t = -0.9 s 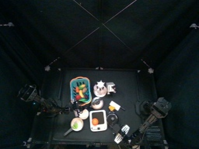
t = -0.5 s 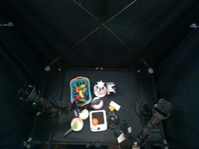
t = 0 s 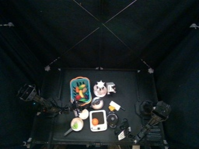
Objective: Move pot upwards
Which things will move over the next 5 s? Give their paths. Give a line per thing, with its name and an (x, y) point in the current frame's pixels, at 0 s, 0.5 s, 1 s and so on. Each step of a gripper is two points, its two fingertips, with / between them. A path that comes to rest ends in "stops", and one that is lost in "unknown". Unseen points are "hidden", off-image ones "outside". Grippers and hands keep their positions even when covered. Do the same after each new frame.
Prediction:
black pot with lid: (113, 119) (113, 119) (113, 118) (112, 115) (112, 114) stops
yellow toy food: (112, 108) (112, 108) (112, 108) (111, 105) stops
robot's right gripper: (113, 131)/(118, 127) (112, 128)/(117, 125) (111, 127)/(117, 124) (112, 124)/(118, 121) (116, 120)/(122, 119) (113, 122)/(117, 120) (105, 115)/(105, 115) (103, 115)/(104, 114) (104, 114)/(104, 114) (106, 114)/(107, 113) (110, 112)/(110, 112)

